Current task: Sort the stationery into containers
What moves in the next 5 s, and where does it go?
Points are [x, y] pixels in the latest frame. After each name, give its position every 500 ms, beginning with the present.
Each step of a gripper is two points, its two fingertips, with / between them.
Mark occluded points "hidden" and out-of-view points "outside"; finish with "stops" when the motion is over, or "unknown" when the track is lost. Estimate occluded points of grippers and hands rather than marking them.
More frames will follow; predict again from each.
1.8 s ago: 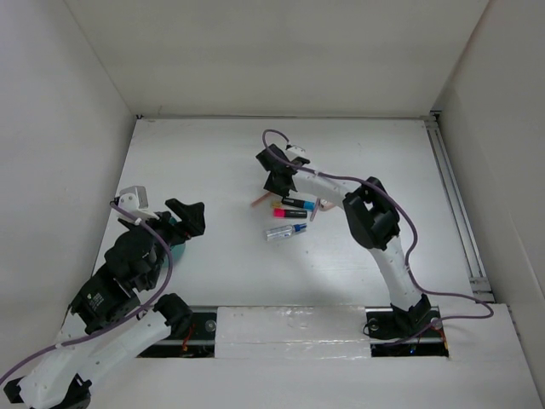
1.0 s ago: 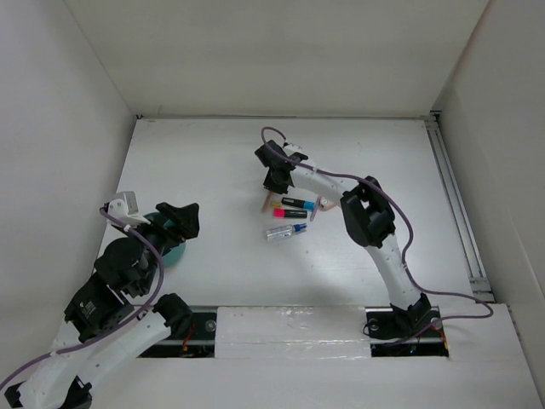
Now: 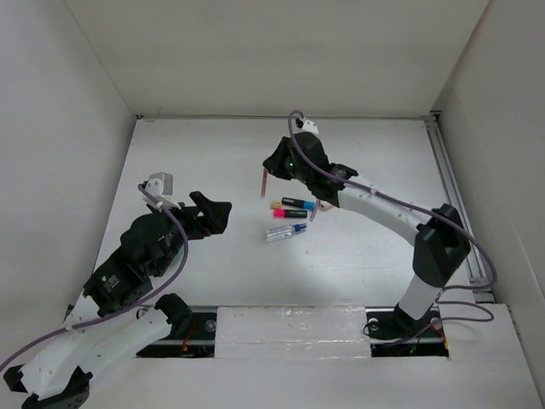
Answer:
orange pen: [265, 179] [262, 181] [246, 204] [237, 210] [229, 205] [163, 230] hidden hidden hidden hidden hidden
robot's left gripper: [200, 206]/[231, 203] [224, 200]/[251, 203] [232, 199]/[253, 204] [239, 200]/[246, 202] [235, 197]/[238, 198] [184, 199]/[186, 197] [169, 199]/[171, 197] [118, 169]/[120, 167] [121, 204]/[123, 202] [130, 207]/[132, 205] [129, 216]/[131, 214]
robot's right gripper: [266, 163]/[269, 163] [259, 166]/[261, 165] [241, 187]/[242, 186] [232, 194]/[233, 192] [228, 197]/[236, 187] [273, 181]/[282, 170] [274, 200]/[283, 189] [291, 204]/[300, 190] [298, 209]/[307, 195] [299, 216]/[307, 202] [302, 219]/[308, 203]

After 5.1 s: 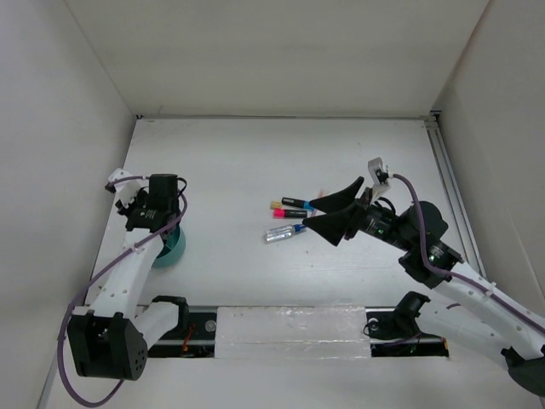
robot's left gripper: [130, 216]/[132, 214] [133, 217]/[135, 215] [134, 219]/[135, 217] [136, 220]/[137, 218] [137, 221]/[138, 219] [139, 222]/[140, 220] [138, 225]/[141, 222] [138, 224]/[144, 215] [128, 229]/[147, 201] [123, 209]/[146, 179] [145, 191]/[174, 174]
robot's right gripper: [303, 219]/[309, 202] [310, 217]/[316, 199] [314, 217]/[320, 199] [319, 217]/[325, 198] [320, 218]/[326, 198] [321, 217]/[327, 197] [321, 217]/[327, 197] [321, 217]/[327, 197] [317, 214]/[324, 195] [304, 187]/[328, 188] [316, 191]/[335, 197]

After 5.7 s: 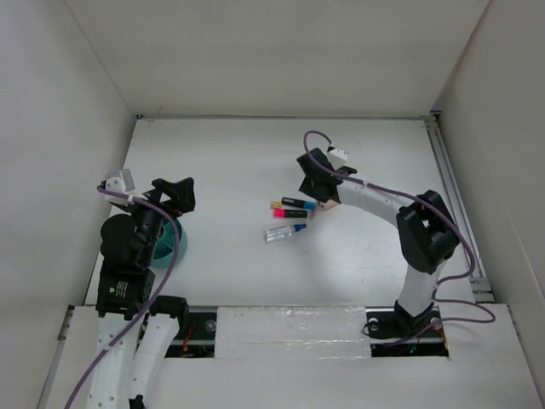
purple pen: [316, 205] [316, 205] [316, 205] [316, 205] [317, 205] [315, 202] [291, 191] [265, 186] [239, 185] [234, 200] [228, 204]
robot's left gripper: [160, 187]/[191, 177] [162, 186]/[192, 177] [162, 186]/[192, 177] [162, 186]/[192, 177] [160, 186]/[190, 176] [160, 186]/[190, 176] [170, 185]/[199, 178] [203, 184]/[228, 190] [222, 190]/[240, 205] [220, 189]/[237, 202] [223, 192]/[233, 201]
robot's right gripper: [307, 188]/[318, 193] [319, 180]/[330, 185] [321, 183]/[330, 187] [317, 192]/[328, 196] [322, 194]/[325, 195] [319, 190]/[322, 191] [314, 175]/[317, 176] [261, 170]/[264, 170] [233, 164]/[235, 163] [225, 183]/[226, 181] [217, 193]/[218, 191]

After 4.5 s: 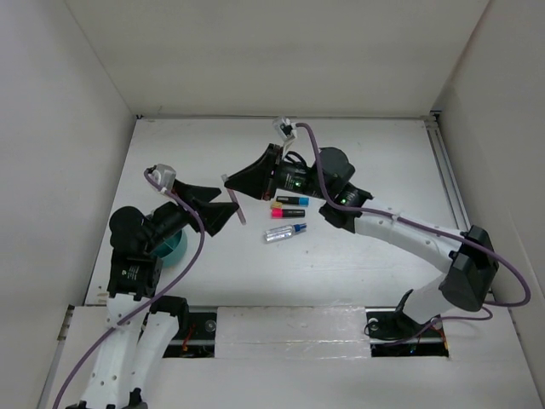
purple pen: [234, 199] [229, 203] [223, 205] [188, 192] hidden hidden hidden hidden hidden hidden hidden
robot's left gripper: [220, 189]/[237, 202] [223, 192]/[233, 201] [228, 197]/[230, 198] [192, 180]/[195, 180] [127, 207]/[129, 205] [119, 216]/[121, 213] [131, 212]/[133, 210] [127, 216]/[128, 214] [133, 221]/[135, 219] [133, 227]/[138, 219] [132, 227]/[140, 215]
robot's right gripper: [225, 183]/[226, 181] [217, 193]/[218, 191] [216, 195]/[217, 189] [255, 189]/[260, 174] [276, 200]/[281, 184] [284, 198]/[289, 181] [291, 195]/[296, 178] [294, 192]/[299, 176] [297, 193]/[302, 177] stops

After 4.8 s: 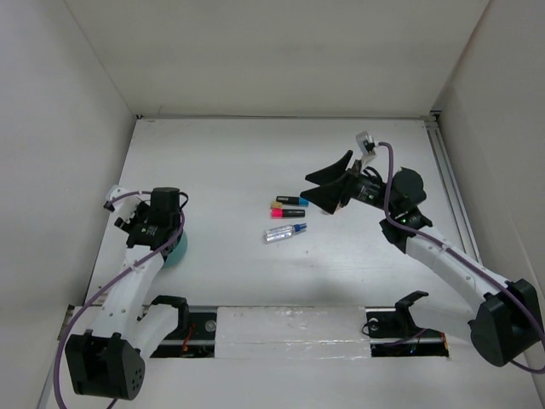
blue-capped highlighter: [292, 200] [292, 200] [292, 200] [292, 200] [292, 200] [292, 200] [292, 200] [292, 200] [293, 198] [287, 184] [260, 169]
robot's left gripper: [133, 226]/[138, 218] [126, 222]/[147, 193] [119, 210]/[139, 180] [107, 211]/[131, 189] [116, 210]/[143, 190] [123, 207]/[151, 189] [125, 206]/[153, 190] [125, 206]/[153, 190] [123, 208]/[151, 191] [145, 197]/[176, 186] [200, 191]/[228, 191]
robot's right gripper: [301, 192]/[306, 176] [290, 190]/[298, 181] [293, 162]/[316, 163] [314, 169]/[341, 180] [299, 178]/[318, 195] [292, 181]/[304, 200] [299, 189]/[309, 207] [301, 193]/[308, 205] [302, 193]/[305, 199] [296, 177]/[299, 180] [262, 158]/[265, 159]

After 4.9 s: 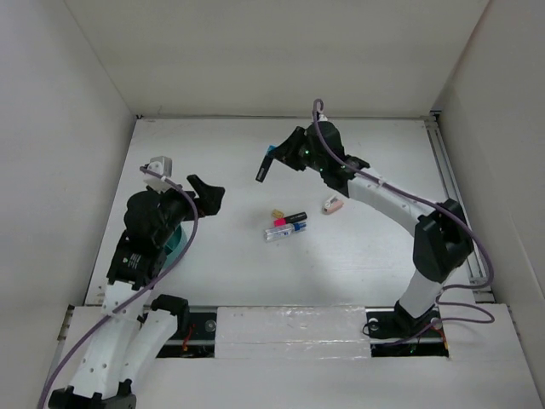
blue-capped highlighter: [266, 164] [234, 195] [237, 198] [229, 215] [227, 215] [219, 204] [168, 175] hidden hidden hidden hidden
robot's left gripper: [194, 191]/[222, 188] [216, 193]/[240, 200] [219, 195]/[240, 209] [227, 200]/[236, 208] [232, 205]/[234, 208] [223, 196]/[226, 198] [168, 171]/[172, 169] [142, 186]/[144, 182] [142, 206]/[144, 202] [146, 217]/[147, 213] [145, 218]/[146, 214]
robot's right gripper: [270, 154]/[273, 156] [235, 182]/[237, 180] [238, 183]/[238, 181] [229, 203]/[228, 201] [227, 203]/[226, 201] [234, 202]/[230, 192] [252, 202]/[253, 189] [257, 216]/[259, 203] [260, 226]/[260, 211] [265, 228]/[264, 212] [266, 229]/[264, 212]

